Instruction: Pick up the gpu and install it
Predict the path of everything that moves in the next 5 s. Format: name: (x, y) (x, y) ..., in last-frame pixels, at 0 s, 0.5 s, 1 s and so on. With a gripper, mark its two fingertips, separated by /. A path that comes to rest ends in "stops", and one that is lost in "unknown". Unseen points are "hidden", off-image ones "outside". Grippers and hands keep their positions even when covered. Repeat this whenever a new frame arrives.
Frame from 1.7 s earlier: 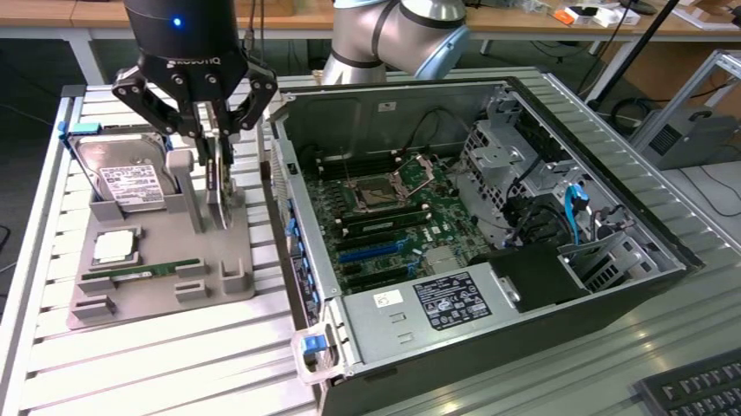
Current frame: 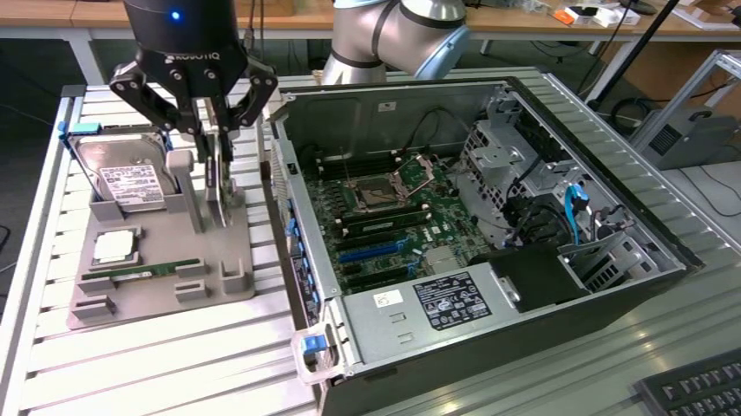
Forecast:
graphics card: (214, 169) (214, 167) (214, 166) (213, 165) (213, 163) (213, 160) (212, 158) stops
gripper: (225, 155)/(207, 156) (225, 154)/(207, 155) (224, 153)/(207, 154) (224, 152)/(206, 153) (224, 150)/(206, 151) (223, 147)/(205, 148) (223, 144)/(205, 146) (222, 142)/(204, 143) stops

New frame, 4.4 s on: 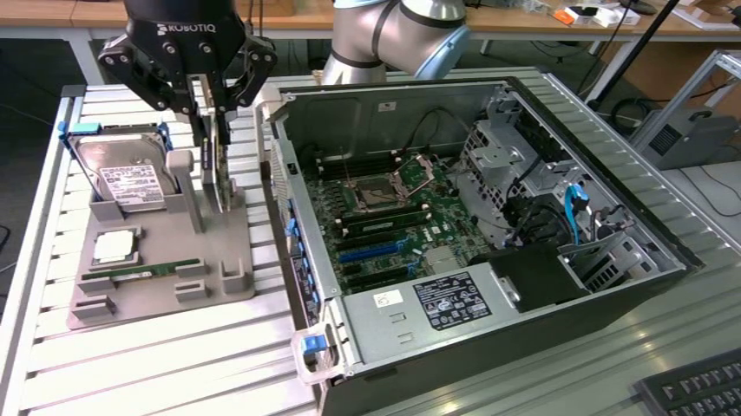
graphics card: (212, 153) (213, 153) (218, 152) (227, 151) (231, 151) (235, 150) (240, 150) (244, 149) (248, 149) (253, 148) (258, 148)
gripper: (222, 138)/(203, 139) (222, 138)/(204, 139) (228, 137)/(210, 138) (236, 137)/(218, 138) (241, 136)/(223, 137) (245, 136)/(227, 137) (248, 135)/(231, 137) (251, 135)/(234, 136) (256, 135)/(239, 136) (260, 134)/(243, 135) (264, 134)/(247, 135)

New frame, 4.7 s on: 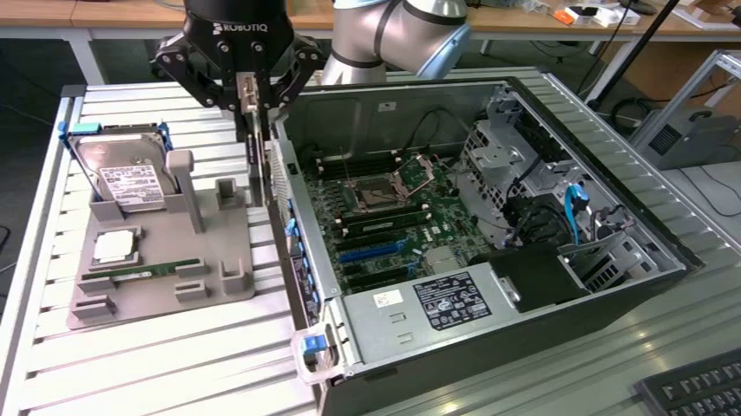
graphics card: (255, 148) (260, 148) (265, 147) (269, 147) (272, 147) (276, 146) (279, 146) (282, 146) (286, 145) (289, 144) (293, 144)
gripper: (262, 134)/(245, 135) (266, 134)/(249, 135) (272, 133)/(255, 134) (276, 133)/(258, 134) (279, 133)/(262, 134) (282, 132)/(266, 133) (286, 132)/(269, 133) (289, 132)/(272, 133) (292, 131)/(275, 132) (295, 131)/(278, 132) (298, 131)/(282, 132)

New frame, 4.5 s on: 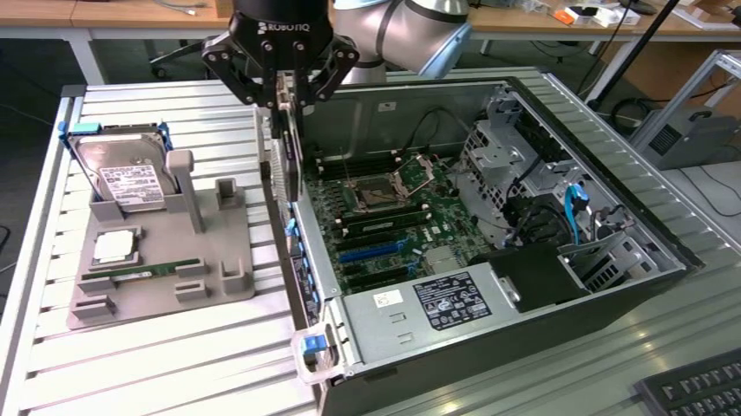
graphics card: (289, 144) (293, 144) (297, 144) (301, 143) (305, 143) (308, 142) (312, 142) (317, 142) (326, 141) (336, 140) (344, 139)
gripper: (295, 131)/(278, 132) (298, 131)/(282, 132) (302, 130)/(285, 131) (306, 130)/(289, 131) (309, 130)/(293, 131) (313, 129)/(296, 130) (316, 129)/(300, 130) (320, 129)/(304, 130) (324, 128)/(308, 129) (340, 127)/(324, 128) (355, 126)/(340, 126)

